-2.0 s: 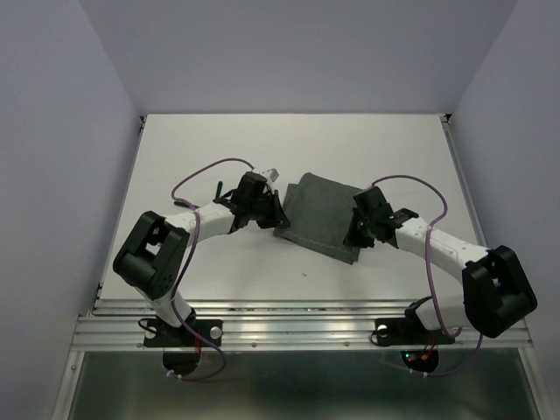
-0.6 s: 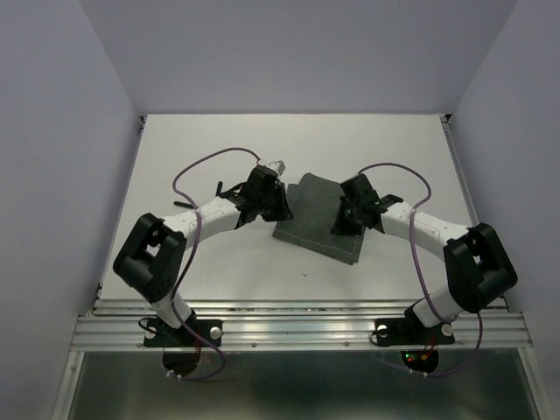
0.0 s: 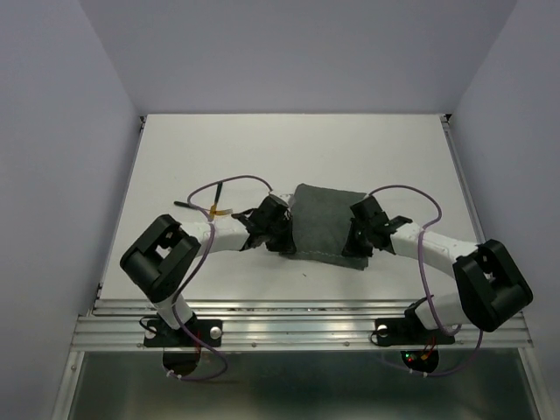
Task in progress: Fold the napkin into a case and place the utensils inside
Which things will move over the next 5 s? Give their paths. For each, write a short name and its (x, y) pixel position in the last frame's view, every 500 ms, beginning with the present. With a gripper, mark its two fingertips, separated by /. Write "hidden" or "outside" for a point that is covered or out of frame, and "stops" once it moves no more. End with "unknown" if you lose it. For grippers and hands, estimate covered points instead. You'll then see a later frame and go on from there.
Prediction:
dark gray napkin: (326, 227) (326, 241) (326, 241) (326, 241) (325, 241) (325, 241) stops
robot's left gripper: (295, 251)/(295, 251) (299, 255)/(299, 255) (275, 226)/(275, 226) (272, 226)/(272, 226) (273, 225)/(273, 225) (276, 220)/(276, 220) (276, 226)/(276, 226) (277, 225)/(277, 225) (277, 224)/(277, 224) (274, 223)/(274, 223) (275, 209)/(275, 209)
robot's right gripper: (344, 252)/(344, 252) (351, 238)/(352, 238) (307, 210)/(313, 211) (287, 218)/(296, 218) (286, 217)/(294, 217) (289, 218)/(289, 218) (288, 217)/(288, 217) (282, 219)/(282, 219) (279, 221)/(279, 221) (283, 219)/(293, 220) (294, 255)/(294, 255)

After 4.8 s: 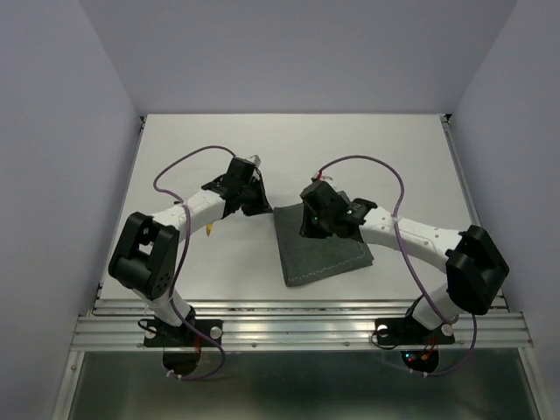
robot's left gripper: (272, 211)/(272, 211) (276, 218)/(276, 218) (278, 219)/(278, 219) (276, 206)/(276, 206) (266, 221)/(266, 221) (276, 264)/(293, 262) (283, 285)/(296, 284) (282, 283)/(296, 281) (290, 282)/(290, 282) (291, 275)/(291, 275) (277, 268)/(290, 267)
robot's right gripper: (301, 232)/(303, 232) (287, 264)/(287, 264) (280, 271)/(280, 271) (279, 277)/(280, 277) (281, 268)/(284, 267) (349, 239)/(355, 241) (362, 239)/(369, 242) (361, 240)/(368, 243) (361, 241)/(368, 244) (366, 236)/(374, 239) (365, 237)/(373, 240)

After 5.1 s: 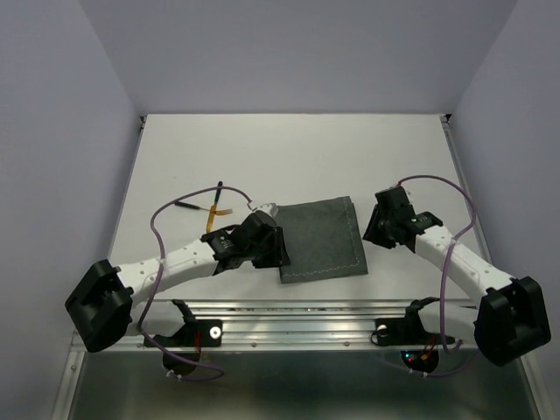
robot's left gripper: (278, 262)/(289, 261) (291, 249)/(299, 248) (287, 266)/(294, 265) (294, 249)/(301, 249) (316, 214)/(323, 214) (319, 211)/(325, 211) (316, 219)/(321, 219) (321, 213)/(325, 212) stops
robot's right gripper: (365, 236)/(372, 239) (346, 207)/(350, 209) (342, 208)/(346, 209) (360, 190)/(366, 192) (364, 215)/(367, 216) (355, 225)/(357, 225) (356, 224)/(362, 226) (345, 209)/(360, 213) (340, 212)/(351, 215) (342, 214)/(342, 214) (335, 210)/(335, 210)

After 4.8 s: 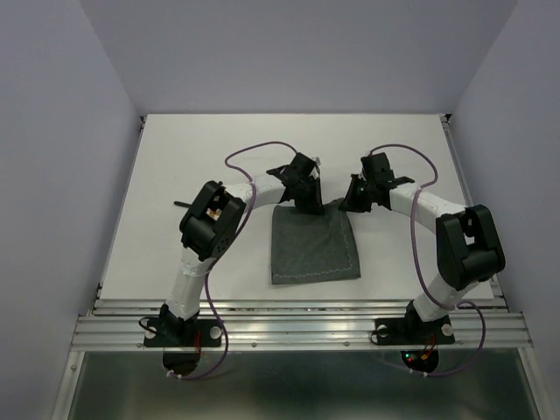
robot's left gripper: (320, 213)/(324, 213) (320, 214)/(324, 213) (310, 214)/(314, 214) (300, 223)/(303, 223) (301, 224)/(304, 224) (302, 224)/(305, 224) (302, 224)/(306, 224) (302, 225)/(305, 225) (289, 230)/(298, 229) (298, 232)/(314, 227) (302, 238)/(317, 233)
robot's right gripper: (339, 208)/(339, 208) (321, 209)/(321, 209) (321, 210)/(321, 210) (321, 208)/(321, 208) (313, 211)/(313, 211) (312, 213)/(312, 213) (310, 211)/(310, 211) (311, 212)/(311, 212) (311, 212)/(311, 212) (305, 206)/(305, 206) (305, 207)/(305, 207)

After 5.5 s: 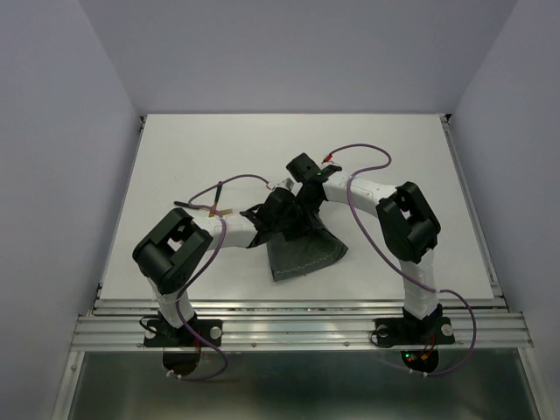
robot's left gripper: (307, 232)/(322, 226) (309, 231)/(323, 225) (317, 232)/(317, 232) (318, 234)/(318, 234) (316, 238)/(316, 238) (316, 237)/(316, 237) (315, 235)/(315, 235) (314, 235)/(321, 232) (308, 225)/(318, 223) (291, 209)/(291, 209) (288, 220)/(288, 220)
robot's right gripper: (305, 207)/(305, 207) (305, 207)/(305, 207) (306, 208)/(306, 208) (305, 207)/(312, 210) (306, 209)/(314, 212) (326, 219)/(335, 221) (324, 238)/(338, 239) (354, 215)/(369, 221) (346, 218)/(359, 222) (340, 219)/(352, 222) (314, 226)/(328, 224)

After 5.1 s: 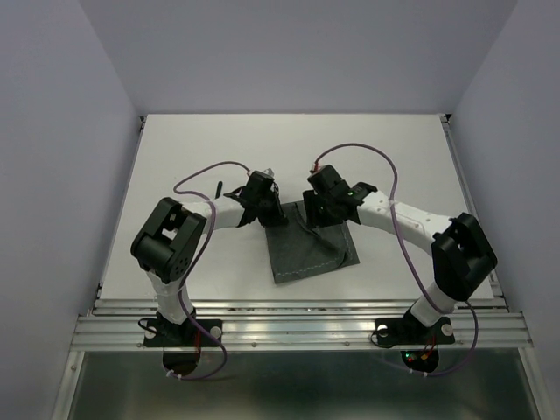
robot's left gripper: (287, 221)/(287, 221) (289, 222)/(289, 222) (290, 223)/(290, 223) (290, 223)/(290, 223) (291, 223)/(291, 223) (292, 223)/(292, 223) (292, 211)/(301, 207) (302, 215)/(302, 215) stops
robot's right gripper: (310, 223)/(323, 221) (311, 232)/(325, 228) (322, 238)/(324, 238) (320, 235)/(320, 235) (315, 236)/(315, 236) (313, 240)/(313, 240) (312, 238)/(312, 238) (311, 238)/(311, 238) (309, 235)/(316, 236) (307, 248)/(315, 248) (337, 231)/(346, 234)

